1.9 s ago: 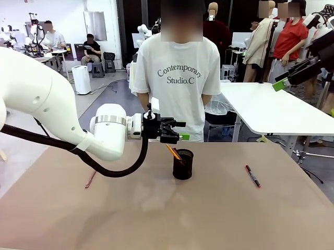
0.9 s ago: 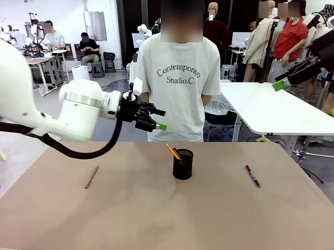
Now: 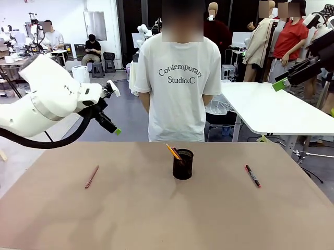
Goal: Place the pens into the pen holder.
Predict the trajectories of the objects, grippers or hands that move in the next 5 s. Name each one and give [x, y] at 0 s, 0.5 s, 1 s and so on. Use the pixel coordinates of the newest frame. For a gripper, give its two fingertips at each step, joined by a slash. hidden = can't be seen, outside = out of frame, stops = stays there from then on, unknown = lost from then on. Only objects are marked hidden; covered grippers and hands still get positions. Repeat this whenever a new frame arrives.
robot's left gripper: [120, 132]/[111, 120] [121, 132]/[111, 121] [107, 143]/[96, 132] [85, 159]/[66, 150] [98, 159]/[78, 156] [97, 164]/[77, 161] [97, 165]/[78, 162] [101, 166]/[82, 164] [104, 167]/[86, 165] [105, 170]/[88, 168] [100, 170]/[91, 169]

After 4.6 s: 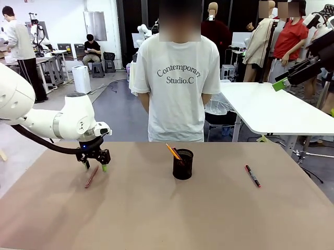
pink pen: [92, 177] [91, 177] [89, 177] [95, 170] [101, 160] [107, 152] [108, 149] [112, 144] [124, 131] [141, 117] [154, 117]
robot's left gripper: [105, 170]/[88, 168] [99, 170]/[92, 169] [95, 172]/[93, 171] [104, 162]/[102, 162] [110, 149]/[108, 150] [116, 144]/[115, 144] [116, 139]/[115, 140] [118, 139]/[117, 139] [128, 117]/[128, 118] [144, 101]/[144, 100] [156, 108]/[156, 106]

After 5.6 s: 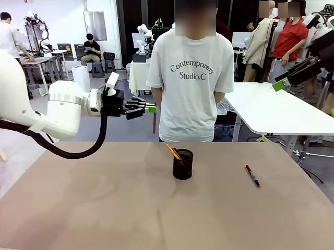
pink pen: [155, 118] [175, 126] [186, 135] [189, 142] [187, 143] [181, 155] [180, 158] stops
robot's left gripper: [157, 109]/[157, 108] [177, 117]/[177, 115] [189, 127]/[190, 126] [190, 133]/[191, 132] [189, 135]/[190, 133] [187, 137]/[190, 130] [182, 136]/[188, 123] [171, 130]/[179, 116] [147, 124]/[152, 112] [120, 120]/[124, 109] [103, 112]/[107, 102]

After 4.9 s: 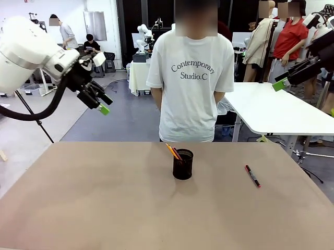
robot's left gripper: [107, 113]/[111, 103] [97, 114]/[99, 103] stops
robot's right gripper: [276, 82]/[273, 88] [276, 82]/[273, 88] [276, 82]/[273, 88] [276, 82]/[273, 88] [276, 82]/[273, 88] [276, 82]/[273, 88] [274, 85]/[271, 90] [267, 105]/[254, 111] [278, 128]/[260, 135] [278, 130]/[260, 137] [267, 145]/[246, 148]

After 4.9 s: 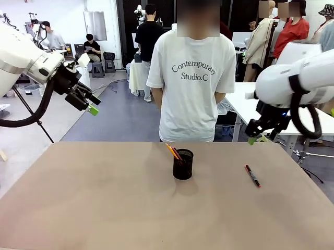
black marker with red ends: [253, 176] [253, 176] [253, 176] [253, 176] [253, 176] [253, 176] [253, 176] [252, 177] [249, 174] [238, 161] [234, 146]
robot's right gripper: [271, 140]/[250, 144] [262, 158]/[241, 161] [265, 165]/[243, 166] [264, 168]/[243, 170] [265, 169]/[244, 170] [263, 174]/[242, 175] [257, 174]/[244, 174] [252, 174]/[249, 174] [249, 174]/[246, 174] [235, 160]/[233, 160] [228, 153]/[226, 152]

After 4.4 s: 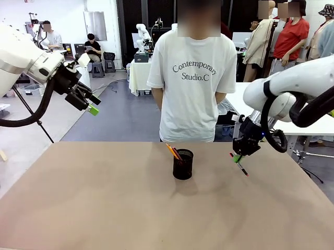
black marker with red ends: [239, 164] [234, 149] [230, 133] [225, 118] [225, 119] [220, 115] [202, 118] [190, 135] [184, 143] [184, 145] [183, 146]
robot's right gripper: [237, 163]/[235, 162] [229, 155]/[228, 154] [224, 136]/[224, 136] [223, 113]/[223, 113] [224, 114]/[223, 114] [218, 110]/[218, 110] [201, 112]/[201, 113] [188, 130]/[188, 131] [182, 138]/[181, 139] stops

